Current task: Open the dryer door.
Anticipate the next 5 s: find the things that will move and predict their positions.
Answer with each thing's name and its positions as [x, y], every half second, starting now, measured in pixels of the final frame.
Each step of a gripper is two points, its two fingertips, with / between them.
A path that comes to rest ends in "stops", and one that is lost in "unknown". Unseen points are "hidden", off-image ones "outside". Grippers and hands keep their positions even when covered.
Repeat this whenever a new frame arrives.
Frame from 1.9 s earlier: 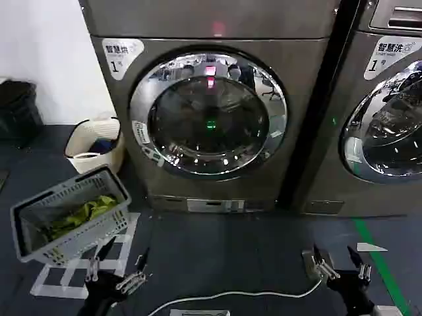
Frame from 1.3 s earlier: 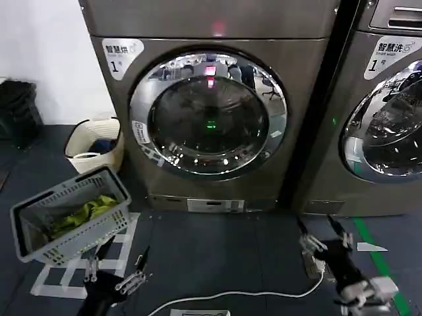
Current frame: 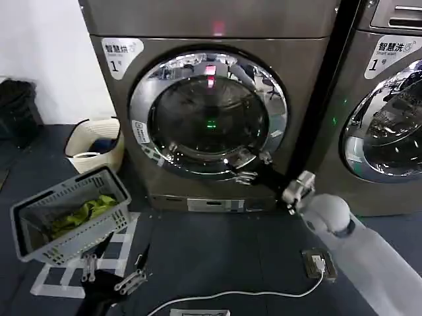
round chrome-rimmed glass dryer door: [208, 115] [208, 115] [208, 115] [208, 115] [208, 115] [208, 115] [208, 115] [208, 116] [207, 119] [206, 130] [209, 142]
left gripper: [113, 232]/[150, 243] [112, 231]/[149, 242] [111, 230]/[148, 242] [111, 229]/[147, 241] [109, 229]/[146, 240] [108, 229]/[145, 240] [107, 229]/[145, 239] [106, 228]/[143, 239] [99, 228]/[135, 239] [82, 212]/[116, 223] [74, 193]/[107, 203]
right gripper: [224, 163]/[245, 146] [201, 160]/[222, 140] [179, 157]/[200, 136] [159, 153]/[180, 132] [145, 150]/[166, 130] [139, 149]/[160, 128] [134, 148]/[154, 127] [129, 149]/[149, 128] [133, 166]/[148, 138] [145, 192]/[150, 158] [165, 216]/[159, 178]

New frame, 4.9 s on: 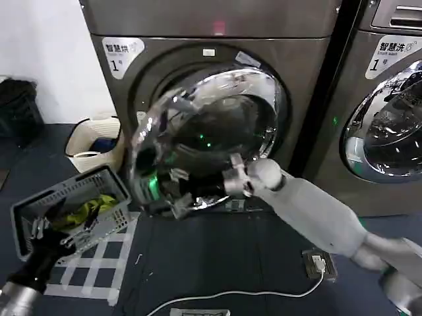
round chrome-rimmed glass dryer door: [206, 140] [219, 154] [230, 166] [264, 181] [300, 191] [331, 193] [357, 181] [365, 157] [363, 151] stops
left gripper: [67, 197]/[100, 206] [103, 178]/[136, 189] [155, 164]/[182, 192] [197, 164]/[220, 195] [232, 166]/[252, 192] [268, 167]/[286, 193] [296, 168]/[315, 194] [314, 166]/[336, 193] [280, 186]/[301, 214] [169, 211]/[190, 228] [106, 201]/[144, 209]
right gripper: [156, 213]/[152, 175] [204, 225]/[190, 187] [268, 214]/[264, 179] [361, 217]/[373, 189] outside outside outside outside outside outside outside

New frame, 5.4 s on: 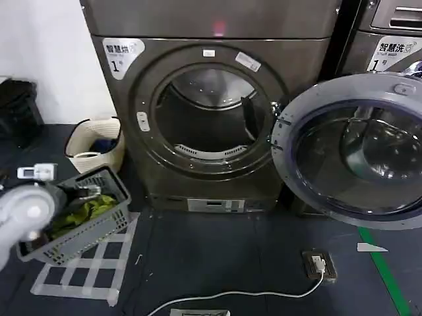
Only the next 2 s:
left gripper: [56, 192]/[107, 195] [38, 205]/[88, 199] [26, 205]/[71, 191] [28, 210]/[71, 195] [29, 214]/[70, 199]

